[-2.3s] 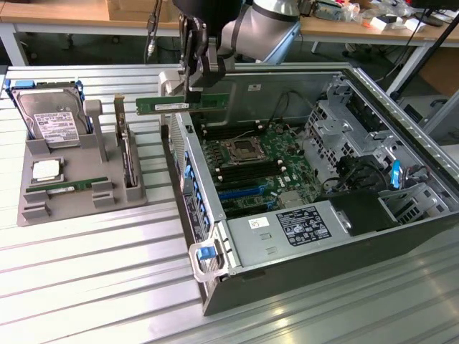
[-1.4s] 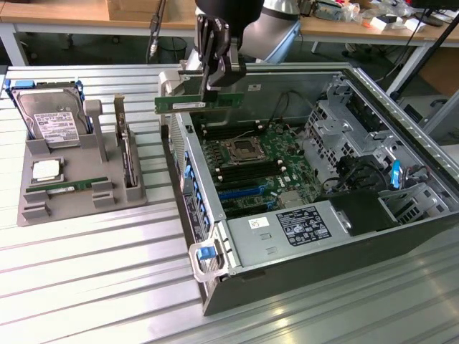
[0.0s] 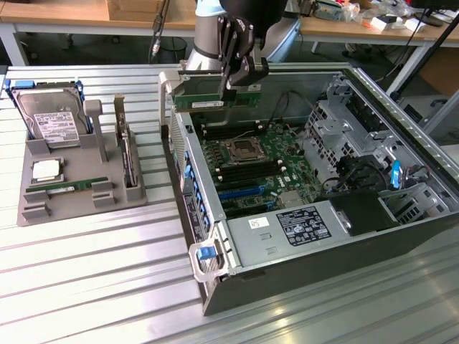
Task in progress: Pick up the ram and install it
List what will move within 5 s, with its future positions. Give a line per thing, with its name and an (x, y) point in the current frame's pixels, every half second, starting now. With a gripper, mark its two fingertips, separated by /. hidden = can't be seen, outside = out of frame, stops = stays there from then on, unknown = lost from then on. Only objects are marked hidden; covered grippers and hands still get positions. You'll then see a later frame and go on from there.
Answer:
green RAM stick: (218, 102) (225, 101) (232, 101) (240, 101) (247, 100) (253, 100) (260, 100) (266, 100) (273, 99) (281, 99) (288, 98)
gripper: (225, 98)/(226, 98) (235, 97)/(235, 98) (242, 97)/(242, 98) (247, 96)/(248, 97) (254, 96)/(254, 97) (261, 96)/(262, 96) (267, 95)/(267, 96) (272, 95)/(273, 96) (278, 95)/(279, 96) (287, 94)/(287, 95) (296, 94)/(296, 95)

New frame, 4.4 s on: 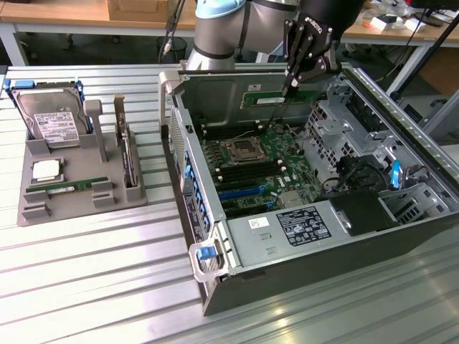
green RAM stick: (280, 99) (286, 98) (293, 98) (299, 98) (309, 97) (316, 97) (323, 96) (331, 96) (338, 96) (345, 95) (352, 95)
gripper: (285, 94)/(285, 95) (294, 94)/(294, 95) (300, 94)/(301, 94) (307, 93)/(307, 94) (315, 93)/(315, 94) (322, 92)/(323, 93) (330, 92)/(331, 93) (336, 92)/(336, 92) (344, 91)/(345, 92) (350, 91)/(351, 92) (360, 90)/(361, 91)

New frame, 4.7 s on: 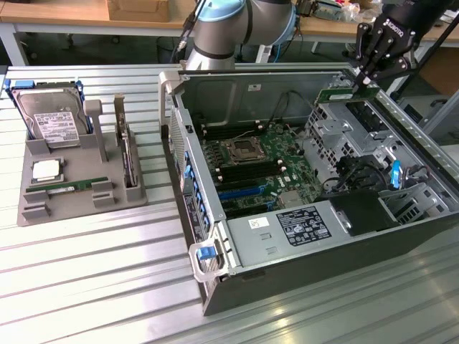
green RAM stick: (348, 95) (355, 95) (361, 94) (368, 94) (361, 95) (344, 96) (331, 97) (331, 98) stops
gripper: (354, 91)/(355, 91) (362, 90)/(363, 91) (370, 90)/(370, 90) (377, 89)/(378, 90) (377, 89)/(377, 90) (355, 91)/(355, 92) (340, 93)/(340, 93) (340, 93)/(340, 93) (339, 94)/(340, 95) stops

